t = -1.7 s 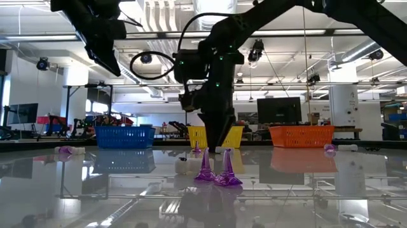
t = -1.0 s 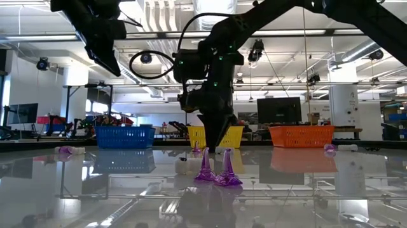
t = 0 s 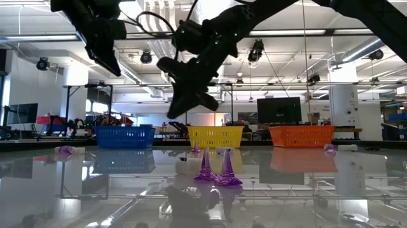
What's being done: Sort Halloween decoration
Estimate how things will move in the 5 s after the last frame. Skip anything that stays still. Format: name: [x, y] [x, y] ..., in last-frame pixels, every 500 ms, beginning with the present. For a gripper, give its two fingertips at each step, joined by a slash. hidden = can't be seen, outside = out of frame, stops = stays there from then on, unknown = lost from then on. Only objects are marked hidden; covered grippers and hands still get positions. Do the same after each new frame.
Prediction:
small black decoration: [170, 117] [160, 110] [149, 103] hidden hidden hidden hidden hidden hidden hidden hidden
robot's left gripper: [119, 75]/[118, 73] [123, 73]/[124, 71] [126, 71]/[127, 70] [126, 71]/[126, 70] [126, 71]/[126, 70] [123, 74]/[124, 72] [120, 75]/[120, 74] [115, 65]/[114, 62] [128, 55]/[126, 49] [146, 74]/[144, 68] [168, 105]/[167, 97]
robot's right gripper: [169, 117]/[169, 117] [154, 99]/[154, 99] [147, 104]/[148, 104] [136, 105]/[136, 105] [138, 103]/[143, 107] [181, 102]/[186, 106] [223, 90]/[226, 93] [257, 82]/[261, 85] [293, 67]/[300, 69] [292, 55]/[299, 57] [302, 43]/[309, 45]

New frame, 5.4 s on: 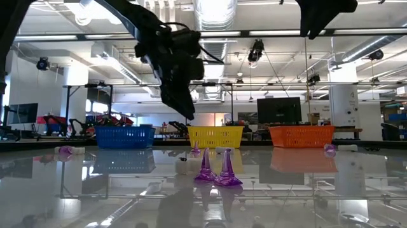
purple witch hat: [196, 148] [195, 148] [193, 148] [188, 148] [190, 129] [212, 98] [230, 84] [242, 80] [253, 77] [254, 69] [253, 58]
robot's left gripper: [190, 118]/[191, 113] [190, 138]/[191, 133] [191, 150]/[193, 148] [186, 151]/[186, 151] [187, 133]/[187, 133] [220, 93]/[220, 93] [232, 80]/[232, 80] [249, 70]/[249, 70] [256, 77]/[256, 77] [262, 64]/[262, 64] [262, 51]/[262, 51]
robot's right gripper: [303, 38]/[310, 40] [303, 38]/[310, 40] [303, 38]/[310, 40] [303, 38]/[310, 40] [303, 37]/[310, 40] [303, 37]/[310, 39] [302, 37]/[310, 39] [303, 36]/[310, 38] [303, 36]/[310, 38] [301, 39]/[309, 41] [294, 34]/[302, 35]

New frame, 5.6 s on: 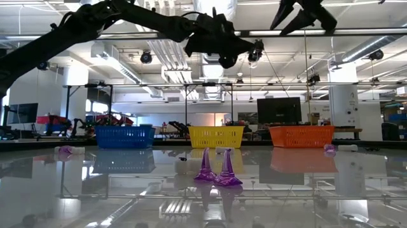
purple witch hat: [251, 46] [251, 39] [252, 32] [252, 30] stops
robot's left gripper: [251, 44]/[251, 44] [251, 31]/[251, 31] [252, 28]/[252, 28] [252, 26]/[252, 26] stops
robot's right gripper: [270, 31]/[278, 36] [263, 35]/[268, 43] [253, 30]/[257, 38] [248, 27]/[251, 36] [248, 28]/[251, 37] [249, 30]/[251, 36] [247, 32]/[249, 38] [246, 31]/[249, 37] [247, 35]/[247, 35] [247, 34]/[247, 35] [248, 31]/[250, 37]

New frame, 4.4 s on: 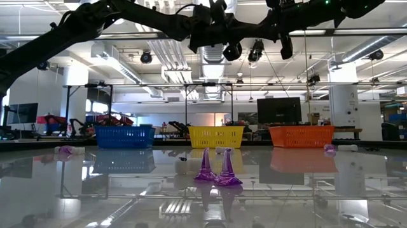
purple witch hat: [256, 28] [255, 29] [255, 29] [253, 30] [262, 43] [278, 62] [295, 81] [299, 104] [300, 119] hidden hidden
robot's left gripper: [255, 26]/[255, 26] [255, 25]/[255, 25] [255, 26]/[255, 26] [255, 25]/[255, 24] [255, 28]/[254, 22] [252, 30]/[250, 23] [242, 23]/[238, 16] [236, 19]/[232, 14] [231, 29]/[229, 24] [229, 29]/[226, 24] [223, 12]/[220, 8]
robot's right gripper: [247, 34]/[247, 35] [247, 32]/[250, 37] [249, 34]/[250, 35] [250, 32]/[250, 33] [256, 33]/[256, 33] [273, 48]/[273, 49] [296, 83]/[296, 83] [298, 116]/[298, 116] [300, 121]/[300, 121] [298, 121]/[303, 121] [281, 99]/[287, 101]

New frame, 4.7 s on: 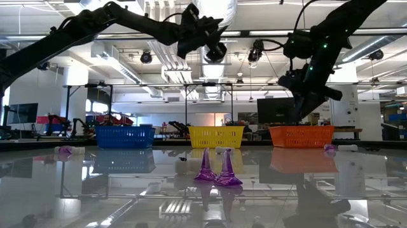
robot's left gripper: [225, 23]/[221, 18] [223, 14]/[219, 9] outside [193, 8]/[191, 2] [163, 26]/[162, 22] [130, 36]/[129, 33] [123, 33]/[121, 29] stops
robot's right gripper: [294, 117]/[300, 118] [275, 90]/[281, 92] [275, 90]/[281, 92] [280, 93]/[286, 95] [287, 86]/[294, 89] [308, 71]/[317, 77] [366, 65]/[381, 71] outside outside outside outside

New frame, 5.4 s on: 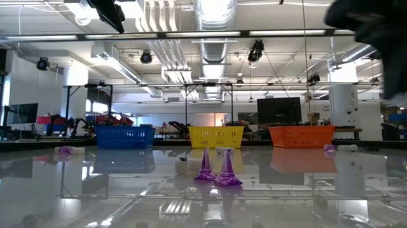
white ghost figure: [396, 100] [302, 93] [252, 106] [230, 115] hidden hidden hidden hidden hidden hidden hidden
robot's left gripper: [121, 32]/[119, 28] [124, 34]/[122, 30] [128, 41]/[127, 38] [126, 44]/[126, 41] [118, 45]/[117, 42] [98, 35]/[96, 31] [62, 40]/[57, 34] [12, 52]/[1, 44] [5, 45]/outside outside outside
robot's right gripper: [393, 99]/[394, 100] [288, 87]/[289, 87] [244, 100]/[245, 100] [228, 115]/[229, 115] [234, 98]/[235, 99] [236, 85]/[237, 85] [241, 72]/[241, 72] [245, 69]/[246, 70] [248, 68]/[248, 69] [292, 84]/[292, 84] [301, 84]/[301, 84]

